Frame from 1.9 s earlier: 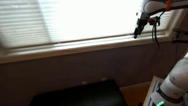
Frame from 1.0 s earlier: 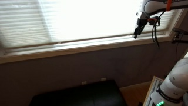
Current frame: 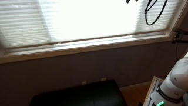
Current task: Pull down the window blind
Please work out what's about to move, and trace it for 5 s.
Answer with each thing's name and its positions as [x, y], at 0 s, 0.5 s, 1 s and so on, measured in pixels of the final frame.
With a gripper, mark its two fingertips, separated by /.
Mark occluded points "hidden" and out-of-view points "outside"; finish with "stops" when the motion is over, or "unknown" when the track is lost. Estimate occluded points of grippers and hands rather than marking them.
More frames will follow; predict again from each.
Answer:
gripper: [136, 1]/[128, 3] outside outside outside outside outside outside outside outside outside outside

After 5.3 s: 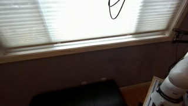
gray roller window blind: hidden hidden hidden hidden hidden hidden hidden hidden [86, 7] [86, 9] [86, 12]
gripper: outside outside outside outside outside [106, 9]/[105, 9] [105, 15]/[104, 16] [107, 26]/[106, 27] [109, 35]/[108, 36] [110, 40]/[109, 41] [111, 46]/[110, 47]

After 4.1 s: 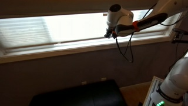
gray roller window blind: [86, 7] [86, 10] [86, 13] [87, 15] [87, 14] [87, 16] [87, 20] [87, 22] [87, 22] [87, 20] [87, 18]
gripper: [109, 37]/[109, 37] [110, 41]/[110, 42] [111, 48]/[110, 48] [111, 48]/[110, 49] [109, 47]/[108, 48] [108, 50]/[108, 51] [110, 56]/[109, 57] [111, 58]/[110, 59] [111, 60]/[111, 61] [115, 64]/[114, 67] [116, 65]/[113, 71]

